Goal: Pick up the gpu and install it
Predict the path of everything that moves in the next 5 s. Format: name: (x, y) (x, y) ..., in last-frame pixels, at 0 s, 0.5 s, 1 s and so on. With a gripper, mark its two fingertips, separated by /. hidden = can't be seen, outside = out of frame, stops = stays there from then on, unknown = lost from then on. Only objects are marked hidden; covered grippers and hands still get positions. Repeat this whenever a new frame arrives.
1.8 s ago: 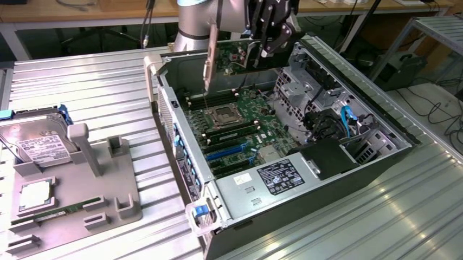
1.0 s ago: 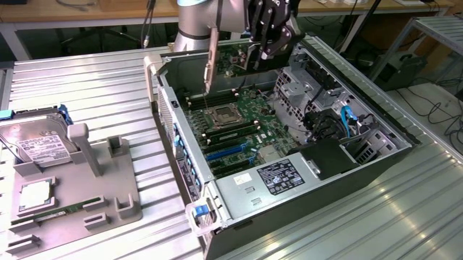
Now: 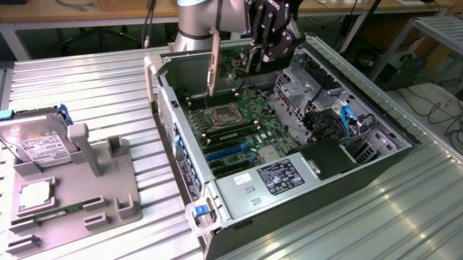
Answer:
graphics card with metal bracket: (250, 62) (250, 63) (250, 64) (250, 65) (250, 67) (249, 68) (249, 69) (248, 70) stops
gripper: (256, 65)/(261, 70) (255, 66)/(260, 71) (255, 67)/(260, 73) (255, 68)/(260, 74) (254, 70)/(259, 76) (254, 71)/(259, 77) (254, 72)/(259, 77) stops

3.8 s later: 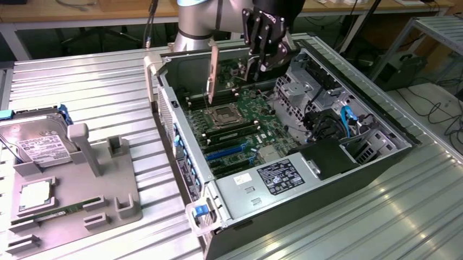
graphics card with metal bracket: (248, 71) (248, 72) (248, 72) (248, 73) (247, 74) (247, 75) (247, 77) (247, 79) (246, 81) stops
gripper: (253, 73)/(258, 79) (253, 74)/(258, 80) (253, 75)/(258, 80) (253, 75)/(258, 81) (252, 76)/(257, 82) (252, 77)/(257, 83) (252, 78)/(257, 84) (252, 80)/(256, 85) (251, 81)/(256, 87) stops

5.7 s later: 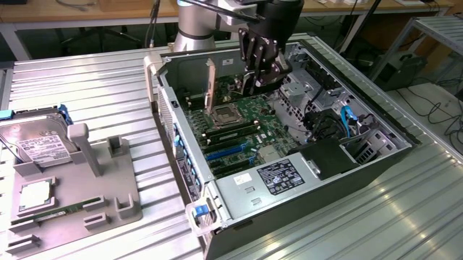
graphics card with metal bracket: (245, 86) (244, 88) (244, 89) (243, 90) (243, 92) (242, 93) (241, 94) (241, 96) (241, 98) stops
gripper: (249, 87)/(254, 93) (249, 88)/(253, 94) (249, 90)/(253, 95) (248, 91)/(253, 97) (248, 92)/(252, 98) (247, 94)/(252, 100) (247, 95)/(251, 101) (246, 97)/(250, 103) (246, 98)/(250, 104) stops

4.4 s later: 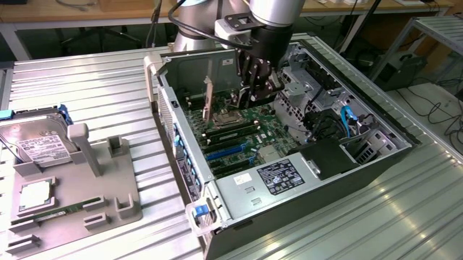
graphics card with metal bracket: (240, 99) (240, 100) (239, 101) (238, 102) (237, 102) (236, 104) (236, 105) stops
gripper: (245, 100)/(249, 105) (245, 101)/(249, 107) (244, 102)/(248, 108) (243, 103)/(247, 109) (241, 104)/(246, 110) (240, 105)/(244, 111) (240, 106)/(243, 112) (239, 107)/(243, 113) stops

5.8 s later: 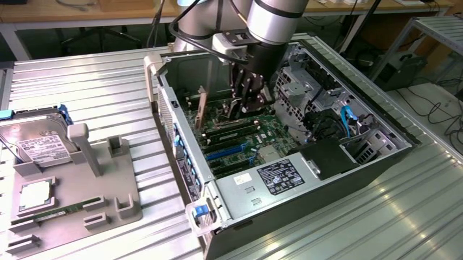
graphics card with metal bracket: (234, 109) (233, 110) (233, 111) (233, 113) (233, 115) (234, 117) (234, 120) (235, 122) (236, 124) (235, 126) (235, 127)
gripper: (236, 111)/(240, 117) (236, 112)/(240, 118) (235, 113)/(239, 119) (235, 115)/(238, 121) (237, 115)/(241, 121) (237, 117)/(241, 122) (239, 119)/(243, 125) (240, 122)/(243, 128) (242, 122)/(245, 128) (241, 124)/(245, 130) (241, 127)/(244, 133)

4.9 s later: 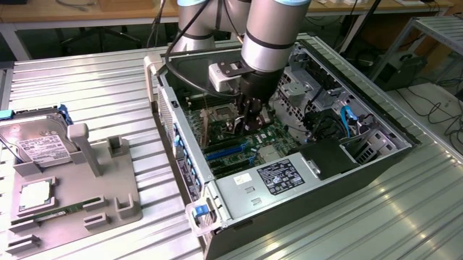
graphics card with metal bracket: (235, 127) (234, 129) (233, 131) (232, 133) (230, 136) (229, 137) (228, 138) (226, 139) (225, 140) stops
gripper: (241, 126)/(244, 132) (240, 127)/(244, 133) (238, 129)/(242, 135) (238, 132)/(241, 139) (235, 135)/(238, 141) (234, 137)/(237, 143) (232, 137)/(235, 143) (232, 138)/(235, 144) (231, 139)/(234, 145) stops

